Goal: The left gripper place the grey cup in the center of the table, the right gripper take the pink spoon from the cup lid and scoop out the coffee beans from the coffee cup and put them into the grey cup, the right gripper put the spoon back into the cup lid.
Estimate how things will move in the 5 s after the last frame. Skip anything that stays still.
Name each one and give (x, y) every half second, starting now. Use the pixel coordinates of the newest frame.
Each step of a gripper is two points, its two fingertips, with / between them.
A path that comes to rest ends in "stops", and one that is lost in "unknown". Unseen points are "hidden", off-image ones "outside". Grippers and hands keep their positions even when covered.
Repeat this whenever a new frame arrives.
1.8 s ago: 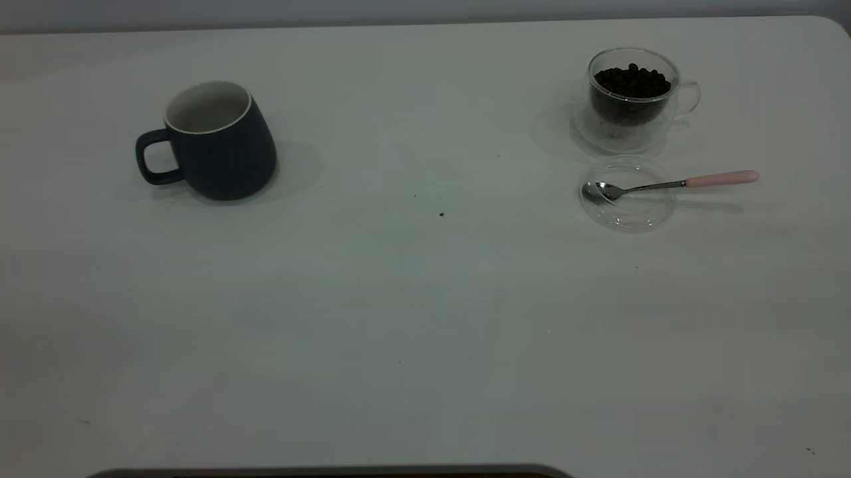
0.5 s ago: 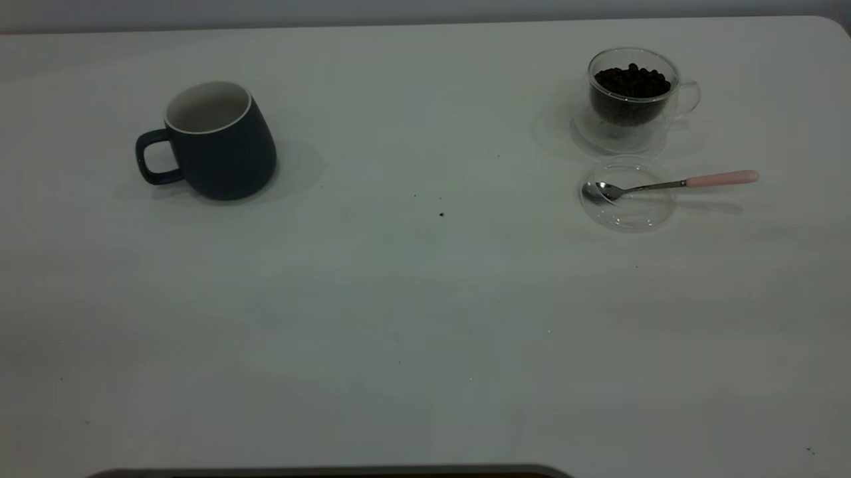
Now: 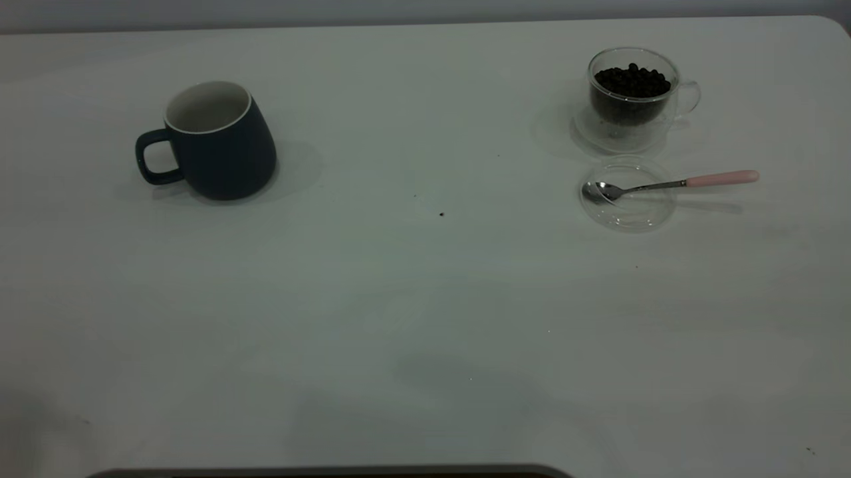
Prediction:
dark grey mug: (211, 141) (211, 141) (211, 141) (217, 140) (235, 137) (275, 138) (369, 148) (384, 150) stops
robot's left gripper: outside outside outside/(13, 81) (103, 116)/(114, 160) (165, 129)/(172, 174) (240, 128)/(244, 175) (349, 126)/(354, 176) outside outside outside outside

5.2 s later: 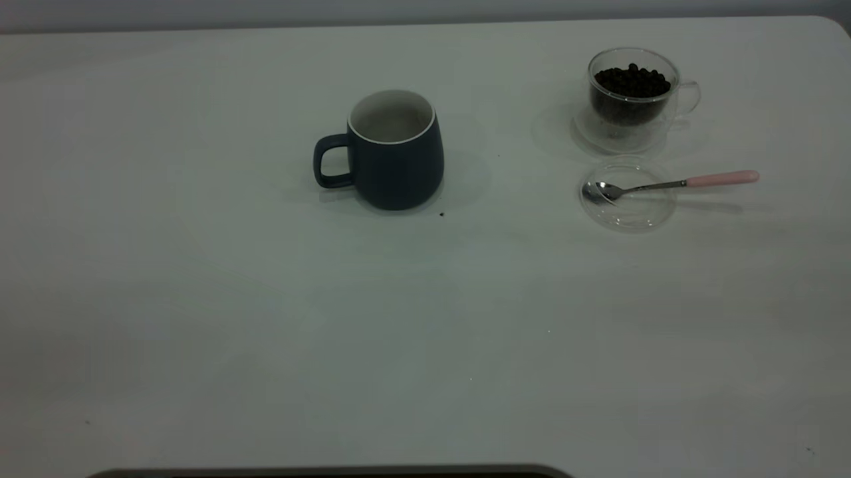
robot's right gripper: outside outside outside outside outside outside outside outside outside outside (781, 70)/(823, 106)

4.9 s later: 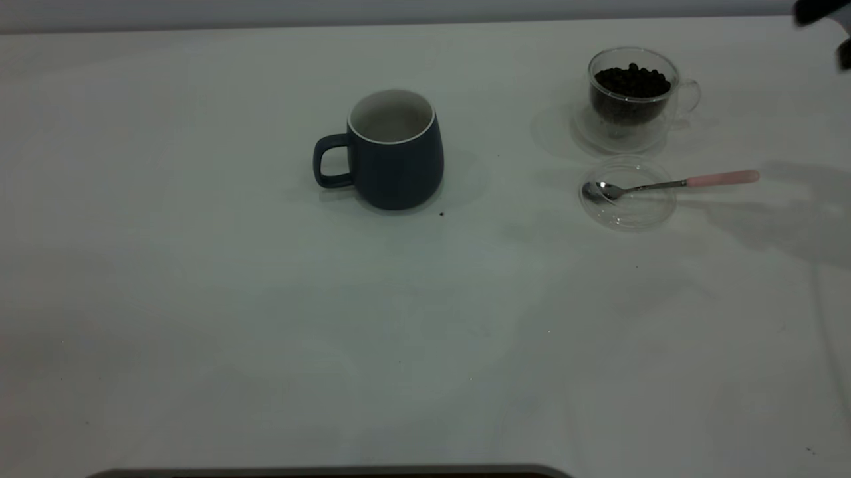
pink-handled spoon: (669, 185) (669, 185) (669, 185) (666, 183) (648, 178) (654, 167) (702, 53) (705, 44) (686, 65) (686, 69) (693, 65)
clear glass cup lid: (626, 194) (626, 194) (626, 194) (624, 193) (607, 190) stops
robot's right gripper: (798, 46)/(841, 83) (754, 145)/(794, 177) (730, 182)/(767, 210) (705, 183)/(737, 214) (694, 184)/(715, 205) (710, 175)/(716, 181) (765, 51)/(772, 56) (752, 41)/(761, 43) (729, 68)/(738, 71) (730, 79)/(737, 85) (735, 83)/(740, 91)

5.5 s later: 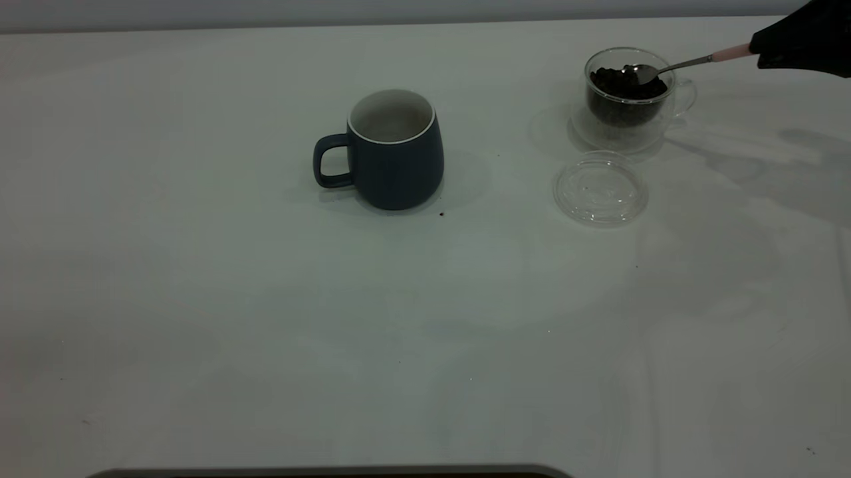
pink-handled spoon: (699, 61) (700, 71) (704, 74) (683, 74) (690, 66) (700, 48) (695, 30) (610, 9) (497, 45) (475, 69) (478, 36)
robot's right gripper: (749, 78)/(754, 86) (751, 90)/(754, 99) (755, 93)/(759, 102) (731, 94)/(735, 103) (740, 87)/(743, 96) (758, 75)/(761, 86) (763, 52)/(764, 64) (665, 38)/(666, 50) (553, 66)/(557, 77) (528, 90)/(533, 97) (532, 75)/(537, 79)

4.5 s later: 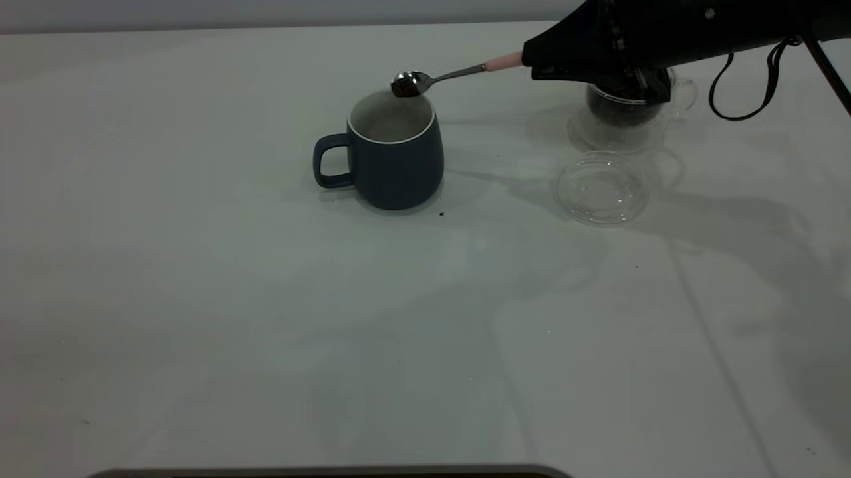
pink-handled spoon: (475, 70) (478, 35) (609, 40) (678, 131) (674, 158) (654, 176) (650, 178) (650, 181) (648, 184) (644, 187) (640, 189)
robot's right gripper: (529, 90)/(534, 97) (534, 71)/(538, 75) (711, 67)/(715, 77) (729, 166)/(734, 176) (725, 192)/(729, 202) (704, 199)/(708, 208) (699, 201)/(703, 210) (695, 199)/(704, 218) (692, 195)/(709, 229) (698, 204)/(718, 240) (750, 187)/(779, 220)

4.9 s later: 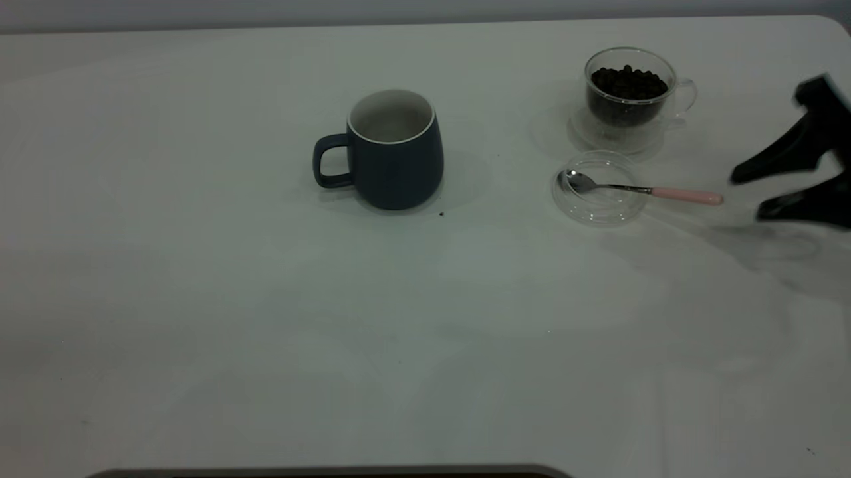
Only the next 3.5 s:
robot's right gripper: (731, 204)/(756, 238) outside outside outside outside outside outside outside

